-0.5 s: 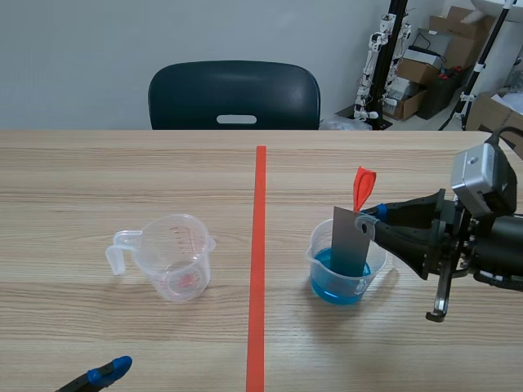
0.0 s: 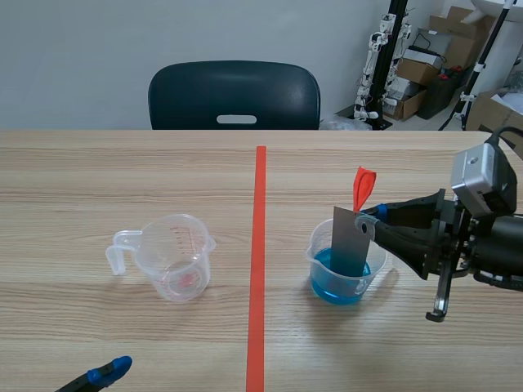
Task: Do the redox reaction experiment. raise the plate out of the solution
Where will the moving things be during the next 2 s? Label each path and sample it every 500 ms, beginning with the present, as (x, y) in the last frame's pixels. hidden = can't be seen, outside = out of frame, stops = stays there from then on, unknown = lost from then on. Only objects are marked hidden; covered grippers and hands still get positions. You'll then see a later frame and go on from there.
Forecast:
metal plate with red loop: (350, 246) (350, 246) (351, 244) (351, 236) (348, 229)

